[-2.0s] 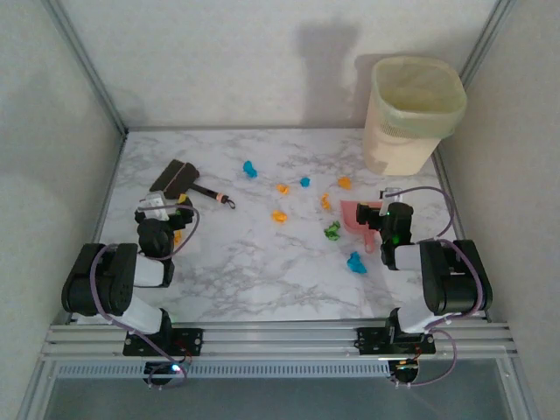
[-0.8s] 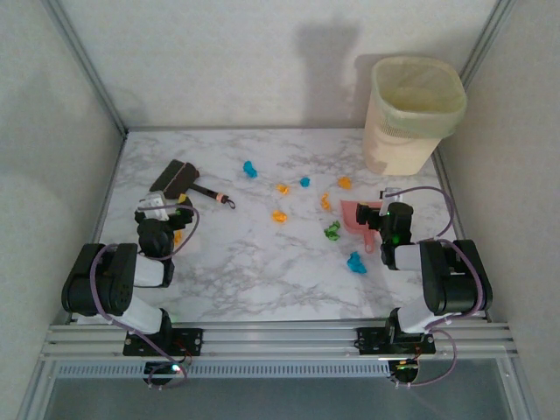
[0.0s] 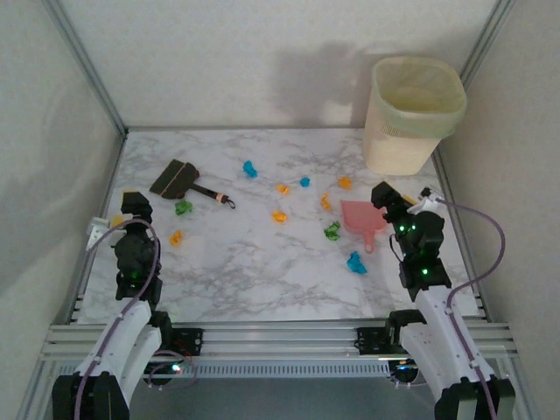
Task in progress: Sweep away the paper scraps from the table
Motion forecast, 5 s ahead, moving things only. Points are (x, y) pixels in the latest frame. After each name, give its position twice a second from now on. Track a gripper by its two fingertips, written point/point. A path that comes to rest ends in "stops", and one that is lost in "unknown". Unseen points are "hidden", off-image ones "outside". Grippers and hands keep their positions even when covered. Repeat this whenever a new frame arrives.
dark brown hand brush: (184, 183) (184, 183) (184, 183) (184, 183) (184, 183) (184, 183) (184, 183) (184, 183) (186, 183) (211, 184) (238, 201)
robot's left gripper: (115, 215)/(124, 192) (145, 195)/(157, 167) (185, 206)/(202, 181) (197, 223)/(212, 198) (203, 212)/(218, 188) (206, 204)/(220, 182) (207, 202)/(218, 187) (208, 201)/(217, 189) (211, 197)/(213, 194) (216, 201)/(219, 198) (241, 242)/(245, 242)
robot's right gripper: (382, 182)/(401, 196) (283, 224)/(309, 216) (281, 236)/(302, 226) (297, 229)/(322, 217) (292, 232)/(316, 222) (292, 232)/(317, 221) (293, 232)/(317, 222) (293, 232)/(317, 222) (293, 231)/(318, 221) (295, 230)/(321, 220) (304, 220)/(327, 217)

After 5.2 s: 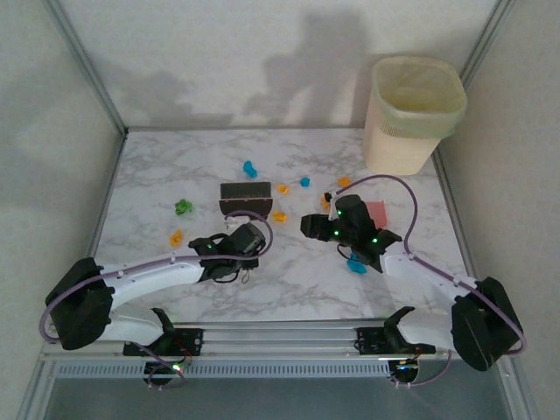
dark brown hand brush: (246, 212) (269, 212) (292, 213) (296, 209) (302, 208) (309, 208) (312, 208) (316, 207) (321, 211) stops
robot's left gripper: (246, 249)/(250, 248) (269, 251)/(273, 251) (284, 251)/(288, 252) (288, 249)/(292, 250) (287, 247)/(299, 250) (284, 245)/(308, 253) (285, 251)/(306, 260) (293, 255)/(314, 266) (296, 244)/(315, 252) (298, 236)/(313, 242) (301, 236)/(309, 239)
robot's right gripper: (303, 221)/(319, 221) (290, 220)/(301, 223) (302, 215)/(309, 218) (305, 214)/(307, 215) (308, 213)/(310, 214) (316, 212)/(318, 214) (319, 211)/(321, 213) (322, 209)/(324, 212) (329, 214)/(329, 217) stops

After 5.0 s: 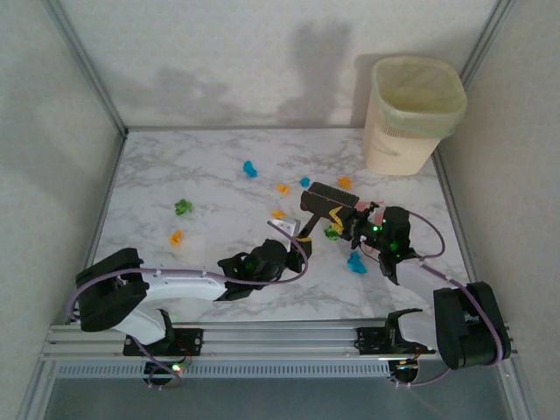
dark brown hand brush: (323, 212) (314, 206) (267, 184) (223, 180) (205, 181) (204, 183) (204, 183) (203, 184) (205, 183) (216, 183) (267, 196)
pink dustpan: (364, 220) (364, 220) (364, 220) (364, 220) (364, 220) (364, 220) (364, 220) (364, 220) (367, 215) (372, 206) (384, 186)
robot's left gripper: (301, 236)/(309, 239) (299, 231)/(308, 234) (261, 209)/(270, 207) (216, 213)/(224, 209) (198, 216)/(204, 211) (200, 218)/(206, 213) (199, 218)/(206, 213) (199, 218)/(206, 213) (198, 218)/(205, 213) (207, 216)/(214, 212) (247, 223)/(254, 223)
robot's right gripper: (331, 213)/(330, 217) (331, 209)/(333, 223) (336, 203)/(347, 224) (340, 210)/(365, 223) (357, 233)/(385, 240) (357, 242)/(380, 246) (358, 246)/(377, 249) (360, 245)/(374, 247) (363, 243)/(372, 244) (366, 235)/(373, 236) (371, 219)/(379, 220)

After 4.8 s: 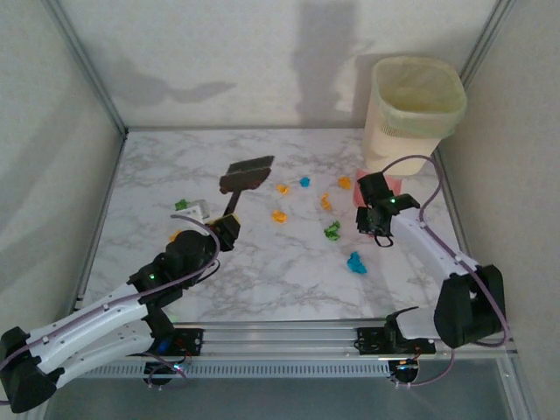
dark brown hand brush: (242, 183) (304, 217) (345, 281) (347, 268) (348, 255) (310, 228) (222, 191) (181, 179) (172, 185) (163, 191) (166, 193)
pink dustpan: (377, 197) (396, 171) (399, 165) (398, 164) (397, 163) (376, 161) (325, 164) (288, 184) (260, 216) (233, 249) (233, 249)
blue paper scrap: (356, 263) (356, 263) (356, 263) (348, 248) (339, 233) (335, 227) stops
robot's left gripper: (226, 216)/(234, 214) (273, 238)/(281, 240) (304, 285)/(310, 290) (313, 291)/(320, 295) (323, 260)/(331, 264) (296, 237)/(305, 241) (203, 206)/(213, 202) (155, 201)/(163, 193) (151, 208)/(158, 200) (158, 212)/(165, 204) (161, 212)/(168, 205)
robot's right gripper: (368, 225)/(375, 226) (379, 206)/(386, 208) (383, 201)/(390, 204) (381, 204)/(389, 206) (378, 204)/(386, 206) (378, 191)/(386, 193) (335, 191)/(342, 191) (275, 249)/(280, 245) (261, 267)/(265, 262) (254, 269)/(263, 255) (262, 273)/(281, 255)

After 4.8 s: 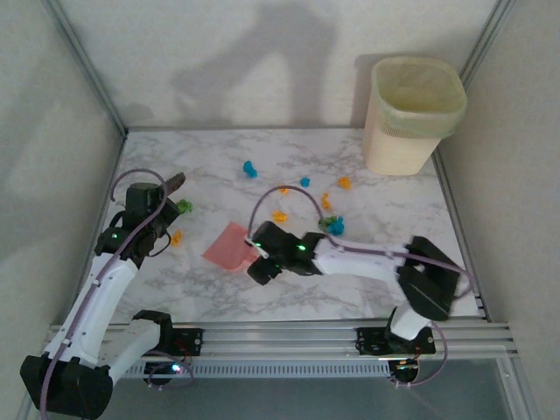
dark brown hand brush: (165, 192) (167, 194) (168, 192) (169, 192) (170, 193) (170, 193) (171, 193) (172, 185) (176, 195) (191, 205) (206, 208)
pink dustpan: (233, 249) (233, 249) (233, 249) (233, 249) (233, 249) (233, 249) (231, 249) (226, 235) (231, 239) (236, 243) (237, 241)
green paper scrap: (184, 207) (184, 207) (184, 207) (184, 207) (184, 207) (184, 207) (184, 207) (184, 207) (186, 209) (193, 214) (203, 222)
robot's left gripper: (159, 212)/(166, 205) (162, 212)/(169, 205) (164, 210)/(170, 203) (164, 210)/(171, 202) (165, 211)/(172, 204) (165, 211)/(172, 204) (166, 211)/(173, 204) (165, 204)/(172, 197) (167, 209)/(174, 203) (177, 217)/(184, 210) (205, 222)/(212, 215)
robot's right gripper: (255, 269)/(274, 249) (253, 275)/(270, 256) (250, 271)/(267, 254) (255, 276)/(269, 261) (253, 273)/(265, 260) (251, 269)/(259, 260) (254, 269)/(259, 263) (249, 253)/(255, 248) (254, 254)/(259, 248) stops

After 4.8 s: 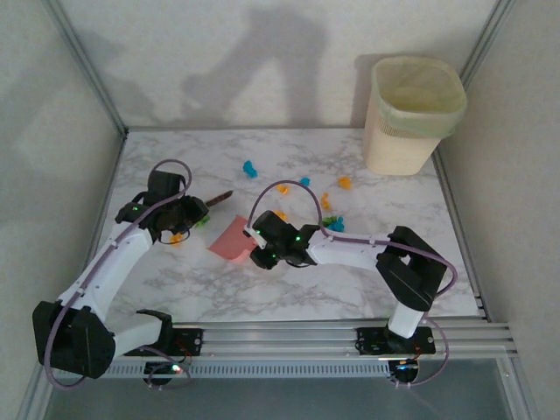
dark brown hand brush: (207, 205) (203, 212) (199, 220) (212, 222) (224, 219) (216, 221) (203, 226) (191, 232) (192, 233) (205, 230) (216, 225)
pink dustpan: (237, 241) (236, 241) (234, 241) (232, 241) (231, 241) (228, 243) (222, 247) (217, 251) (213, 253) (214, 254) (225, 248)
green paper scrap: (201, 220) (205, 224) (208, 228) (217, 231) (225, 232) (221, 235) (214, 239) (206, 244) (203, 247) (207, 251) (219, 245)
robot's left gripper: (196, 217)/(203, 211) (206, 220)/(212, 213) (184, 222)/(191, 215) (201, 235)/(208, 228) (209, 238)/(216, 231) (187, 216)/(194, 208) (161, 231)/(168, 223) (175, 249)/(182, 241) (188, 254)/(193, 246) (199, 253)/(204, 245) (207, 251)/(212, 243)
robot's right gripper: (256, 256)/(261, 251) (254, 255)/(260, 250) (253, 256)/(258, 251) (252, 257)/(257, 252) (251, 256)/(256, 251) (249, 256)/(255, 251) (239, 265)/(244, 260) (235, 268)/(240, 262) (232, 272)/(237, 266) (234, 268)/(239, 264) (241, 263)/(246, 259)

